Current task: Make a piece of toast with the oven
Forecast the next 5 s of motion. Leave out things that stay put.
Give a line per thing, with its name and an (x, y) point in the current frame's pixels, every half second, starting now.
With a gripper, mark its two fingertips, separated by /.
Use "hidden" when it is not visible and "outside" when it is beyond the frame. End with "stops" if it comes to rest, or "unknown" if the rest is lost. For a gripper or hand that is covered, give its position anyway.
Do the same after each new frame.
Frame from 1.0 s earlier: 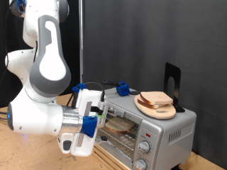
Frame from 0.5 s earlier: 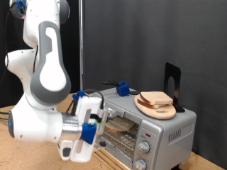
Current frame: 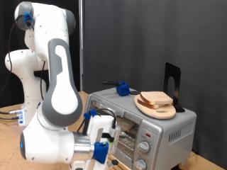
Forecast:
gripper: (118, 161)/(124, 138) outside/(130, 151) outside/(133, 158) outside/(137, 158) outside/(141, 158) outside/(144, 157) outside/(144, 159) (140, 169)/(141, 166) (141, 169)/(141, 166) (141, 168)/(141, 165) (141, 167)/(140, 164)

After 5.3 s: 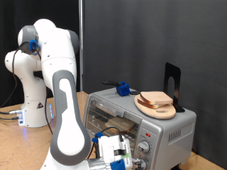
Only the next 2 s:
gripper: (141, 167)/(140, 164) (142, 169)/(140, 154) outside/(139, 150) outside/(138, 153) outside/(131, 151)

